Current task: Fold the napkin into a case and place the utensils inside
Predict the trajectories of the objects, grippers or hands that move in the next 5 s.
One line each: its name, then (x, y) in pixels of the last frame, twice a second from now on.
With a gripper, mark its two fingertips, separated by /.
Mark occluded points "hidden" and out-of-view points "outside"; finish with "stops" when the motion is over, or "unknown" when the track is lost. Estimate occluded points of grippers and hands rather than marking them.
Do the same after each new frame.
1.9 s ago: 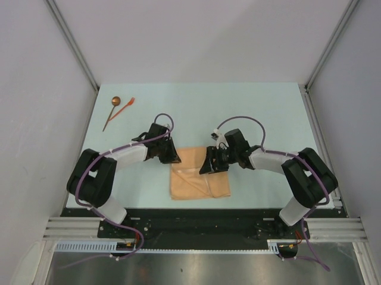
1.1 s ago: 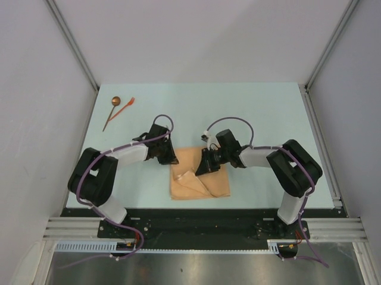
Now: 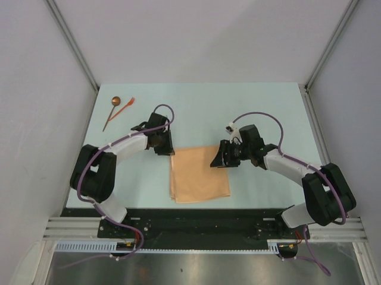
robot's left gripper: (171, 154)/(174, 153) (172, 152)/(172, 152) (173, 145)/(173, 145) (172, 148)/(172, 148) (172, 151)/(172, 151) (170, 151)/(170, 151) (160, 150)/(170, 148) (175, 159)/(178, 159) (175, 155)/(177, 155) (171, 149)/(179, 149) (141, 142)/(148, 139)
robot's right gripper: (211, 165)/(217, 166) (213, 168)/(218, 169) (213, 170)/(218, 171) (208, 182)/(211, 182) (219, 190)/(221, 190) (220, 190)/(221, 190) (219, 190)/(221, 191) (222, 197)/(224, 197) (220, 192)/(222, 192) (218, 197)/(220, 197) (180, 186)/(188, 180)

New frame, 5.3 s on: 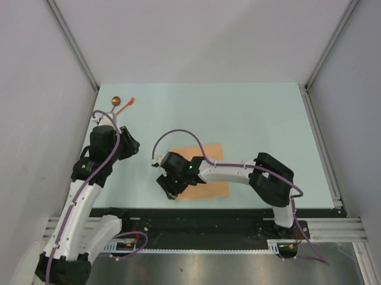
robot's left gripper: (130, 146)/(138, 143) (134, 153)/(141, 151) (134, 153)/(142, 151) (135, 153)/(142, 151) (137, 153)/(143, 151) (138, 153)/(145, 150) (142, 153)/(149, 151) (147, 154)/(153, 152) (150, 156)/(155, 153) (161, 159)/(167, 157) (173, 154)/(178, 152)
robot's right gripper: (169, 197)/(176, 189) (172, 197)/(175, 194) (172, 200)/(175, 196) (173, 196)/(174, 195) (176, 189)/(178, 188) (177, 188)/(177, 188) (189, 176)/(189, 176) (209, 157)/(209, 157) (212, 150)/(213, 150) (212, 147)/(213, 147) (213, 146)/(219, 146)

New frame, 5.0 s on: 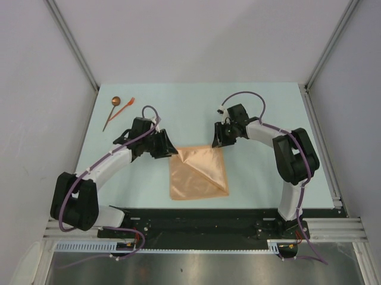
robot's left gripper: (172, 155)/(178, 153) (177, 151)/(181, 149) (180, 149)/(183, 148) (179, 150)/(182, 148) (178, 150)/(181, 148) (176, 149)/(178, 148) (175, 146)/(179, 145) (180, 149)/(180, 149) (175, 151)/(175, 151) (177, 146)/(178, 146) (172, 151)/(172, 150)
robot's right gripper: (213, 146)/(218, 146) (215, 144)/(220, 144) (214, 147)/(218, 146) (216, 147)/(216, 147) (217, 146)/(217, 146) (219, 144)/(219, 144) (219, 145)/(230, 144) (208, 170)/(210, 170) (213, 186)/(214, 186) (213, 179)/(214, 179) (220, 187)/(220, 187)

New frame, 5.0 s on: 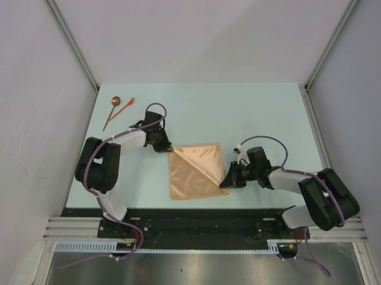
peach napkin: (197, 172) (197, 172) (196, 172) (196, 172) (196, 172) (196, 172) (196, 172) (196, 171) (199, 167) (209, 151) (215, 137)
robot's left gripper: (171, 150)/(172, 150) (173, 145)/(174, 145) (170, 149)/(170, 149) (175, 144)/(178, 144) (180, 157)/(182, 157) (176, 152)/(181, 151) (178, 146)/(184, 144) (176, 153)/(182, 152) (176, 153)/(182, 152) (175, 150)/(181, 148) (177, 135)/(186, 131)
robot's right gripper: (219, 186)/(220, 186) (219, 186)/(220, 186) (221, 190)/(222, 190) (217, 180)/(218, 180) (204, 176)/(205, 176) (210, 171)/(217, 172) (223, 191)/(233, 195) (225, 191)/(228, 193) (235, 179)/(235, 179) (236, 132)/(236, 132) (232, 117)/(245, 119)

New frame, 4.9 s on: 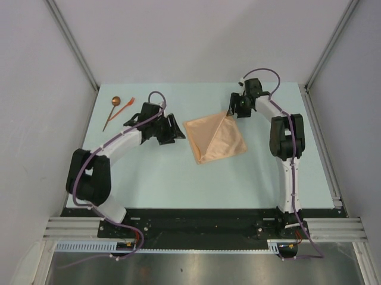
robot's left gripper: (175, 141)/(185, 137) (182, 128)/(189, 124) (184, 127)/(191, 124) (186, 126)/(188, 125) (187, 126)/(188, 126) (187, 126)/(187, 126) (186, 126)/(189, 125) (184, 129)/(193, 124) (187, 129)/(193, 125) (188, 127)/(190, 126) (189, 127)/(189, 127)
robot's right gripper: (228, 115)/(238, 117) (219, 125)/(234, 124) (204, 146)/(217, 142) (190, 153)/(200, 147) (193, 157)/(202, 151) (194, 160)/(200, 156) (199, 157)/(199, 157) (201, 152)/(201, 152) stops

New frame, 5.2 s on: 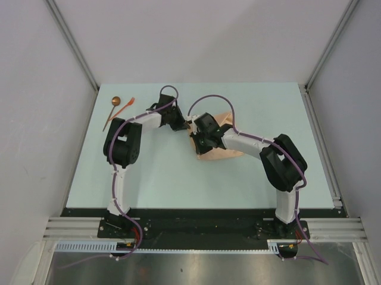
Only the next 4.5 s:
peach napkin: (215, 137) (197, 145) (160, 157) (137, 168) (160, 166) (168, 166) (171, 168) stops
robot's left gripper: (189, 127)/(189, 127) (172, 127)/(172, 127) (113, 116)/(113, 116) (153, 139)/(153, 139) (183, 144)/(183, 144) (190, 141)/(196, 139) (187, 119)/(200, 116) (193, 146)/(202, 146) (177, 166)/(184, 165) (155, 157)/(163, 154)
robot's right gripper: (197, 152)/(197, 152) (180, 161)/(180, 161) (121, 163)/(121, 163) (154, 176)/(154, 176) (186, 177)/(186, 177) (194, 178)/(194, 178) (195, 187)/(201, 186) (209, 162)/(216, 164) (197, 159)/(202, 160) (198, 159)/(200, 159)

